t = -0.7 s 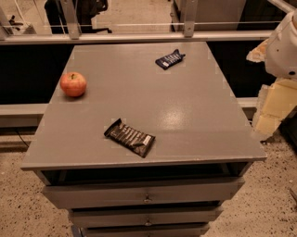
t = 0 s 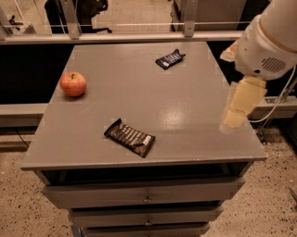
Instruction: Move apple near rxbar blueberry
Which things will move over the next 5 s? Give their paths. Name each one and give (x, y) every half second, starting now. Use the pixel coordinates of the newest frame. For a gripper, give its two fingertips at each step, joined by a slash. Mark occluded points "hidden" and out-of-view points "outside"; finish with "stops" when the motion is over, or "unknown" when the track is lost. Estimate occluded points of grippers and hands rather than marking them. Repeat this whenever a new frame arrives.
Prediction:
red apple: (73, 84) (73, 84) (73, 84) (73, 84) (73, 84) (73, 84) (73, 84) (73, 84) (74, 84) (83, 80) (111, 68)
robot gripper: (226, 131)/(225, 120) (185, 122)/(184, 111) (143, 112)/(144, 102) (127, 114)/(129, 103) (100, 114)/(103, 102) (79, 104)/(86, 90) (66, 100)/(74, 83) (60, 98)/(69, 80) (60, 94)/(68, 78) (71, 87)/(77, 74) (99, 75)/(104, 62)

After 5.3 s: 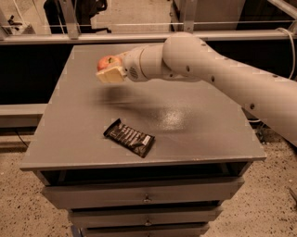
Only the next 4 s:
red apple: (110, 68) (134, 66) (168, 57) (178, 56) (188, 55) (193, 54) (191, 55) (188, 55) (187, 55)
robot gripper: (98, 76)/(103, 63) (122, 72)/(127, 60) (157, 63)/(161, 52) (167, 62)/(170, 51) (176, 60)/(179, 50) (181, 59)/(184, 49) (178, 61)/(182, 48) (174, 63)/(180, 47) (174, 64)/(181, 46)

